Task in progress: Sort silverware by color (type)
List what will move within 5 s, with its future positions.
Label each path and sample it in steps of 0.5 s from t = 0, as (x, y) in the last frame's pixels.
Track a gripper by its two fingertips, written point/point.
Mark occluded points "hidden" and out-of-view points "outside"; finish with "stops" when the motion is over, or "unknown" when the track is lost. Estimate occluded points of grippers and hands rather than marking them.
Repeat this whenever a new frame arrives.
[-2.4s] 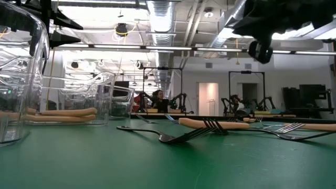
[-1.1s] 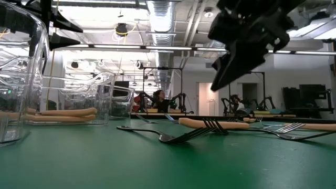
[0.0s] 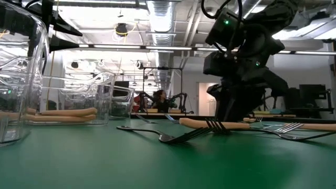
black metal fork: (216, 128) (197, 127) (190, 124) (190, 118) (183, 100) (162, 71) (161, 70) (165, 74) (180, 95) (185, 113) (178, 121)
robot's right gripper: (230, 139)/(220, 136) (228, 140)/(227, 139) (221, 135)/(221, 135) (202, 121)/(202, 121) (182, 101)/(182, 101) (161, 74)/(162, 74) (159, 71)/(160, 71) (165, 77)/(165, 77) (179, 101)/(179, 101) (191, 122)/(193, 123) (202, 90)/(205, 97)

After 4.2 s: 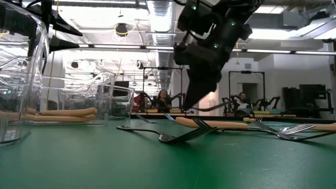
black metal fork: (189, 108) (182, 116) (175, 123) stops
silver metal fork: (289, 127) (289, 127) (289, 127) (289, 127) (289, 127) (297, 125) (297, 125) (297, 125) (266, 118) (218, 96) (183, 55)
robot's right gripper: (183, 109)/(183, 109) (192, 119)/(196, 122) (232, 91)/(233, 94) (298, 116)/(300, 113) (318, 127)/(319, 125) (294, 122)/(297, 120) (291, 129)/(294, 127) (297, 131)/(297, 130) (267, 122)/(267, 122) (203, 93)/(203, 93) (170, 44)/(171, 45)

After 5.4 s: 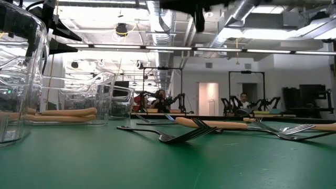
clear plastic container: (13, 75) (13, 75) (13, 75) (15, 75) (18, 75) (20, 75) (22, 76) stops
robot's left gripper: (78, 50)/(82, 41) (79, 50)/(82, 41) (79, 50)/(82, 41) (76, 58)/(79, 49) (75, 60)/(78, 52) stops
robot's right gripper: (159, 4)/(159, 5) outside outside outside outside outside outside outside outside outside (191, 5)/(191, 8)

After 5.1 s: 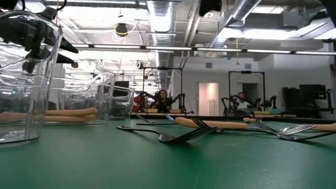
black metal fork: (175, 123) (175, 123) (175, 123) (175, 123) (175, 123) (178, 123) (180, 117) (169, 92) (144, 52) (119, 12) (113, 23)
robot's right gripper: (200, 15)/(200, 17) (236, 49)/(236, 50) (210, 97)/(210, 98) (186, 121)/(192, 122) (186, 129)/(191, 128) (194, 129)/(195, 129) (192, 126)/(192, 126) (161, 94)/(161, 94) (137, 56)/(137, 56) (118, 5)/(118, 5) outside

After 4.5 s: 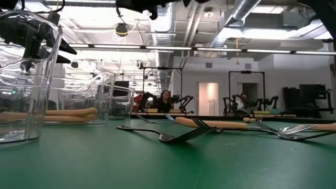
black metal fork: (119, 12) (113, 23) (107, 34) (101, 51) (101, 75) (102, 81) (100, 83) (99, 91) (99, 100) (100, 109) (100, 112)
robot's right gripper: (118, 5)/(118, 5) outside (102, 17)/(102, 17) (101, 55)/(101, 56) (103, 78)/(103, 78) (104, 82)/(104, 82) (102, 90)/(102, 90) (102, 91)/(103, 91) (101, 89)/(103, 89) (101, 83)/(105, 84) (113, 50)/(117, 52)

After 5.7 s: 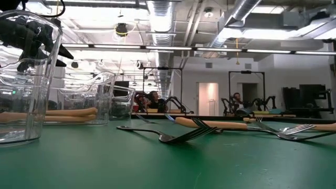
wooden-handled fork: (252, 120) (252, 120) (252, 120) (252, 120) (252, 120) (252, 120) (252, 120) (252, 120) (257, 120) (259, 120) (250, 120)
robot's right gripper: outside outside (246, 12)/(251, 14) (265, 68)/(272, 66) (250, 97)/(258, 98) (253, 114)/(260, 115) (248, 112)/(261, 115) (247, 117)/(261, 120) (252, 125)/(263, 126) (258, 126)/(262, 127) (247, 125)/(251, 125)

